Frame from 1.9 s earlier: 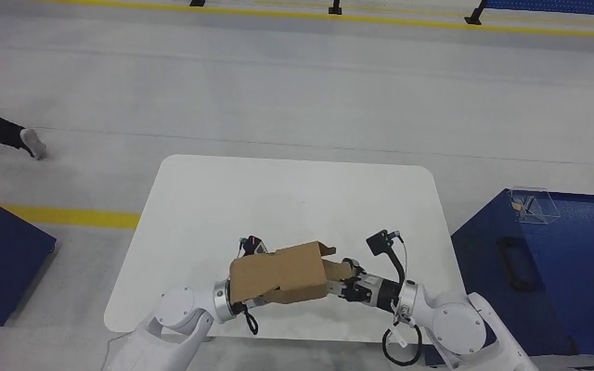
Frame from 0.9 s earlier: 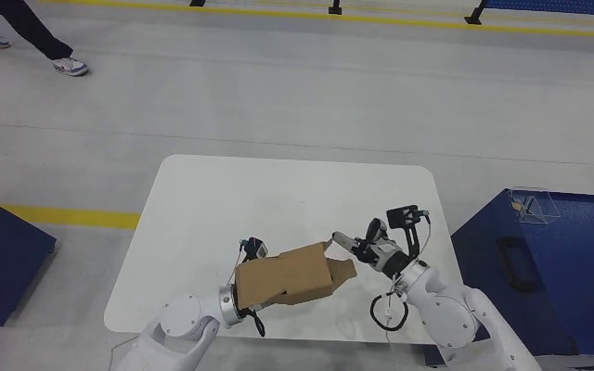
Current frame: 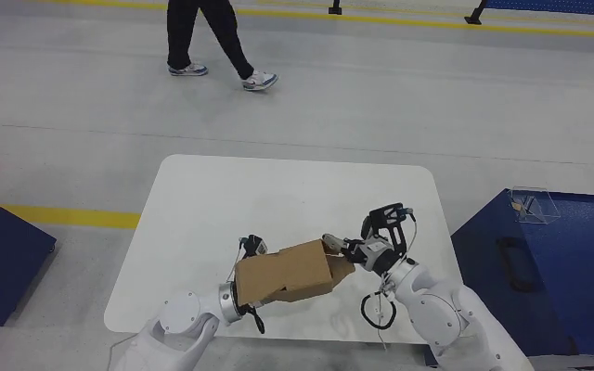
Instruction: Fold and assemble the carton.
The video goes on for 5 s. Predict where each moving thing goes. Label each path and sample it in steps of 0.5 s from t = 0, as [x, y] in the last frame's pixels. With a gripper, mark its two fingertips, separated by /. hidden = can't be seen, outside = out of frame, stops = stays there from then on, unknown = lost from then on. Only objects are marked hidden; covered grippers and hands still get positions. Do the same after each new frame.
brown cardboard carton: [286, 273] [280, 264] [279, 259] [278, 253] [278, 248] stops
left gripper: [285, 288]/[274, 260] [266, 277]/[263, 252] [270, 272]/[261, 251] [273, 267]/[258, 249] [277, 262]/[256, 248] [277, 262]/[258, 248] [278, 262]/[260, 248] stops
right gripper: [324, 237]/[367, 219] [316, 241]/[356, 227] [321, 235]/[361, 226] [326, 228]/[365, 224] [330, 222]/[369, 223] [318, 227]/[352, 227] [309, 233]/[340, 230] [305, 237]/[337, 231] [320, 230]/[356, 228] [349, 225]/[393, 227] [321, 249]/[360, 237]

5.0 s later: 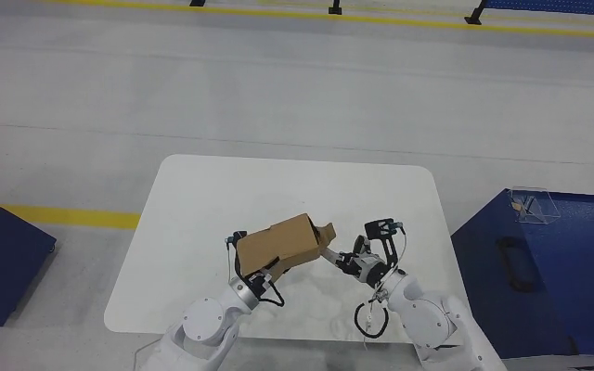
right gripper: [321, 249]/[360, 237] [327, 246]/[366, 234] [323, 249]/[363, 237] [324, 249]/[361, 236] [325, 245]/[360, 233] [324, 238]/[360, 228] [324, 234]/[360, 223] [318, 234]/[357, 221] [316, 232]/[355, 219] [315, 229]/[356, 215] [314, 227]/[357, 213]

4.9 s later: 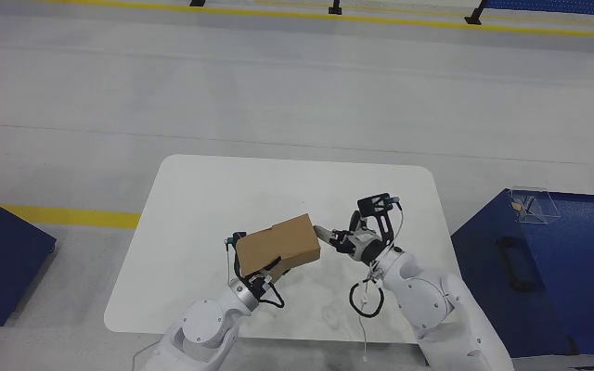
brown cardboard carton: [278, 246] [278, 246] [278, 246] [278, 246] [278, 246] [278, 246] [278, 246] [280, 247] [283, 249] [287, 256] [292, 274]
left gripper: [280, 257]/[260, 246] [280, 257]/[260, 246] [280, 257]/[260, 246] [280, 257]/[260, 246] [280, 257]/[260, 246] [280, 257]/[260, 246] [280, 257]/[260, 246] [283, 256]/[263, 248] [291, 253]/[270, 252] [297, 253]/[279, 260] [300, 261]/[290, 275]
right gripper: [314, 227]/[356, 212] [316, 228]/[359, 214] [319, 228]/[361, 216] [319, 228]/[360, 217] [314, 231]/[354, 220] [313, 233]/[353, 222] [314, 232]/[354, 223] [321, 229]/[358, 223] [335, 226]/[370, 226] [348, 223]/[379, 228] [350, 219]/[379, 227]

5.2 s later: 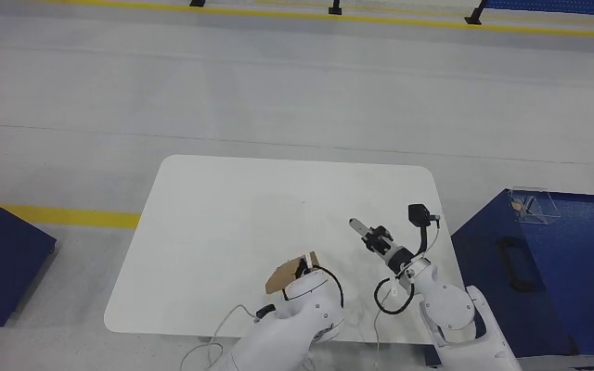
brown cardboard carton: [296, 275] [299, 266] stops
left gripper: [303, 259]/[293, 275] [306, 261]/[297, 279] [297, 254]/[295, 284] [278, 245]/[285, 292] [264, 243]/[274, 300] [271, 250]/[260, 293] [285, 263]/[239, 283] [291, 268]/[251, 281] [290, 266]/[255, 279] [293, 267]/[251, 283] [294, 265]/[248, 283]
right gripper: [351, 221]/[380, 229] [351, 222]/[380, 231] [353, 219]/[382, 229] [351, 215]/[383, 226] [348, 214]/[381, 225] [342, 222]/[380, 227] [326, 241]/[368, 235] [309, 253]/[346, 247] [306, 253]/[342, 250] [306, 257]/[342, 250] [309, 250]/[350, 246]

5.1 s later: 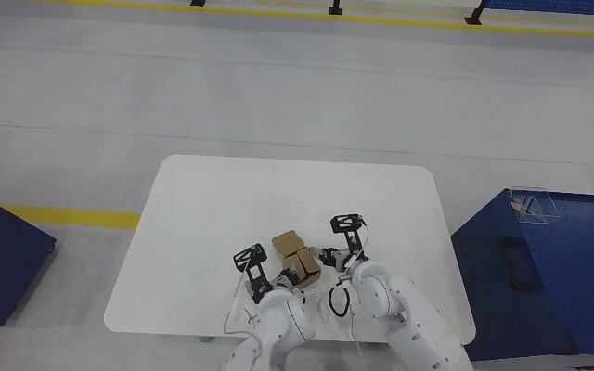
brown cardboard carton: [299, 262] [299, 262] [299, 262] [299, 262] [299, 262] [297, 262] [298, 261] [297, 256] [289, 253] [291, 255] [293, 256]
left gripper: [294, 264]/[248, 283] [287, 249]/[266, 271] [280, 233]/[284, 260] [286, 231]/[279, 257] [285, 238]/[281, 252] [284, 241]/[283, 247] [287, 240]/[285, 246] [280, 242]/[281, 247] [268, 240]/[271, 249] [260, 227]/[273, 254] [258, 224]/[275, 253]
right gripper: [310, 249]/[352, 245] [318, 243]/[360, 240] [327, 237]/[368, 236] [327, 237]/[368, 236] [327, 237]/[368, 236] [327, 237]/[368, 236] [327, 234]/[369, 231] [330, 230]/[372, 226] [327, 234]/[368, 228] [326, 240]/[368, 232] [326, 245]/[367, 236]

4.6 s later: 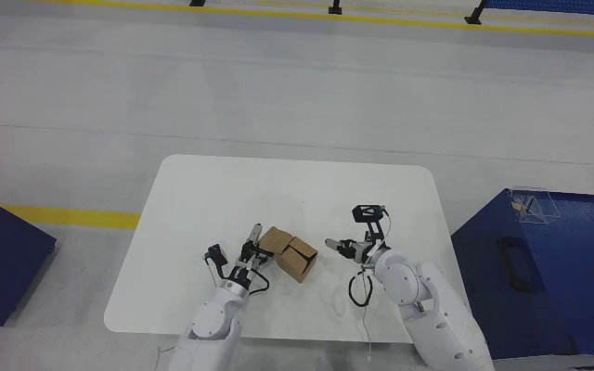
left gripper: [259, 224]/[273, 255] [258, 224]/[275, 252] [258, 224]/[278, 249] [258, 224]/[280, 247] [260, 225]/[283, 251] [258, 222]/[279, 250] [254, 214]/[270, 245] [253, 214]/[265, 246] [253, 214]/[259, 247] [265, 226]/[260, 258] [275, 236]/[268, 264]
right gripper: [326, 241]/[368, 233] [326, 246]/[367, 237] [326, 250]/[366, 241] [326, 253]/[365, 243] [324, 249]/[364, 239] [322, 251]/[362, 241] [320, 256]/[359, 245] [316, 243]/[355, 236] [312, 230]/[351, 227] [308, 231]/[347, 229] [304, 237]/[342, 234]

